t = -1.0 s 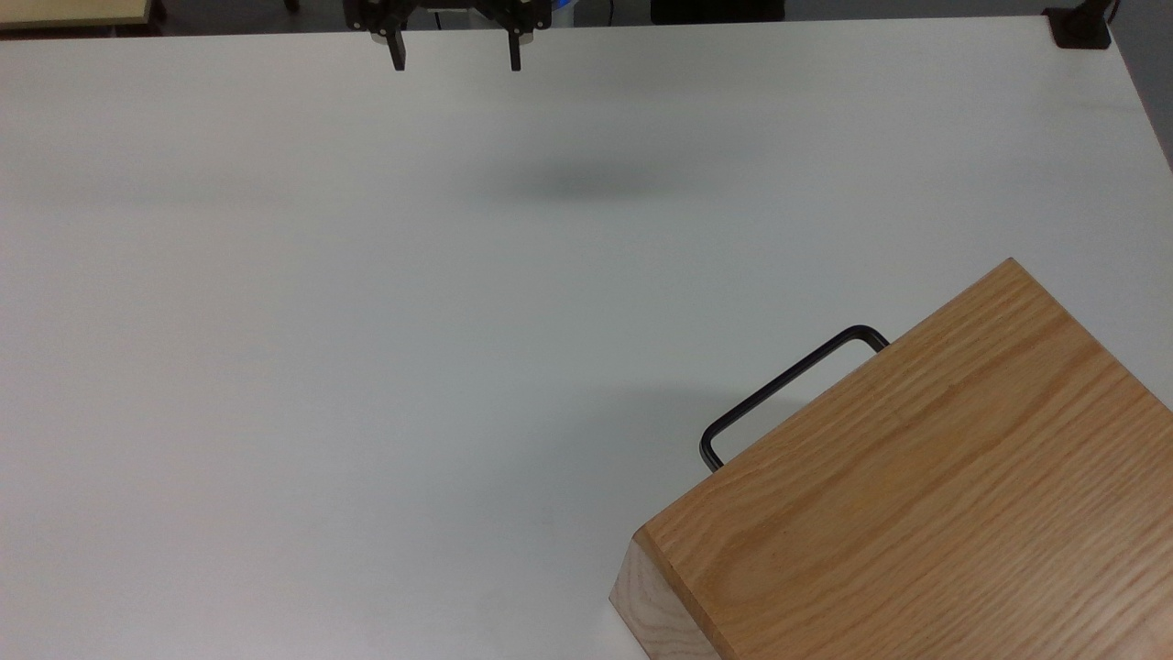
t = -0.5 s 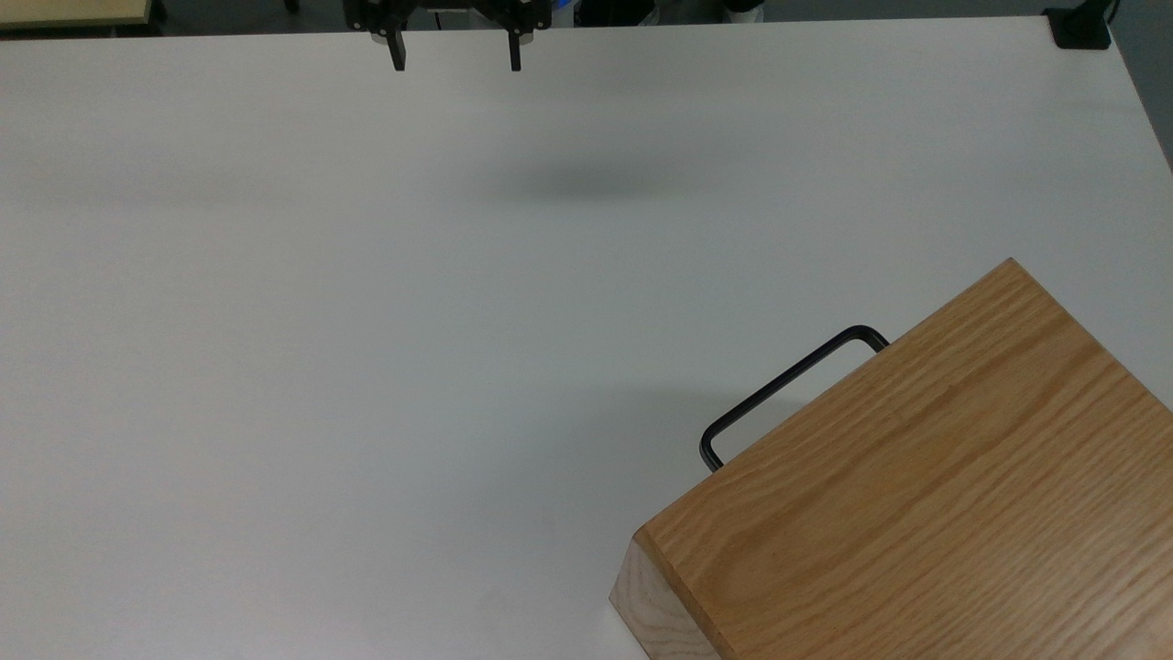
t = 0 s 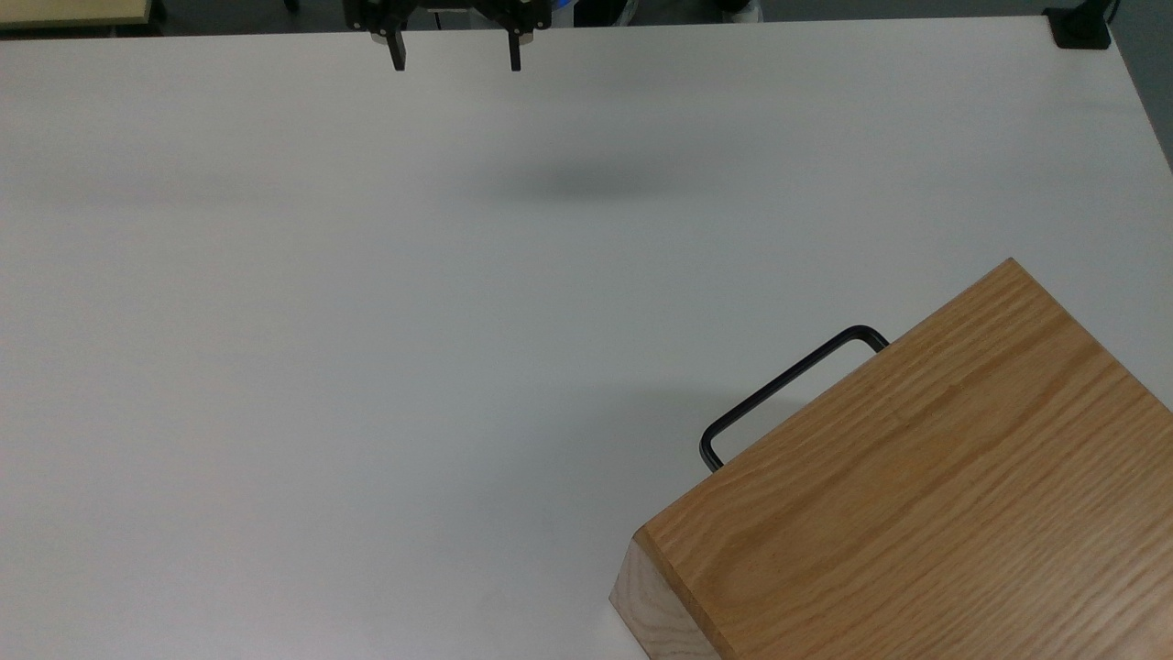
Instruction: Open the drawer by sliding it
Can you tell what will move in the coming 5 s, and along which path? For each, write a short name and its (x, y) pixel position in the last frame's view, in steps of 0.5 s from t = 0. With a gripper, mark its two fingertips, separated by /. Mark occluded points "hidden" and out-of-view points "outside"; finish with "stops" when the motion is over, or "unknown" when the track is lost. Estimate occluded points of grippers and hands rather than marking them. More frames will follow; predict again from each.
wooden drawer with black handle: (953, 556) (953, 556) (953, 556) (953, 556) (953, 556) (953, 556) (953, 556) (948, 551) (906, 508) (849, 449) (799, 400)
gripper: (408, 65)/(512, 65) (397, 62)/(501, 66) (482, 123)/(580, 142) (626, 265)/(676, 284) (717, 338)/(751, 351) (757, 373)/(791, 385) (790, 391)/(808, 397) (792, 392)/(803, 396) (755, 352)/(766, 356) (706, 300)/(716, 305) (661, 255)/(671, 260)

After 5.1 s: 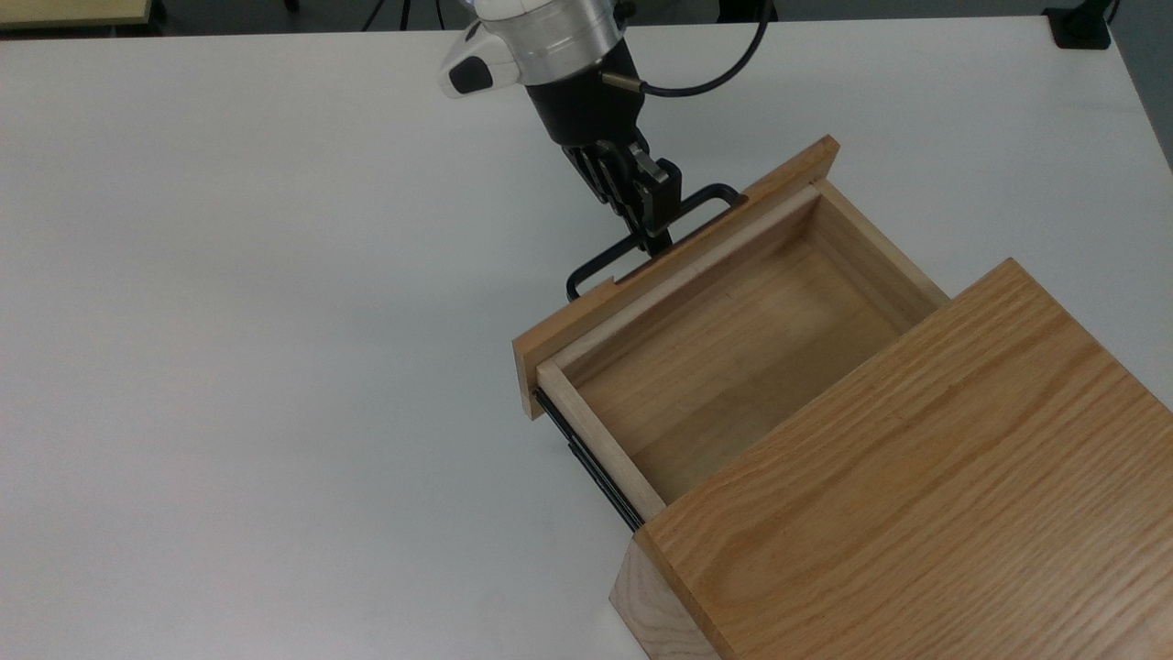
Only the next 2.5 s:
wooden drawer with black handle: (792, 392) (757, 356) (728, 324) (718, 313) stops
gripper: (653, 246)/(663, 252) (622, 213)/(630, 219) (566, 163)/(589, 178) (514, 66)/(580, 103) outside/(524, 35) (384, 24)/(491, 33)

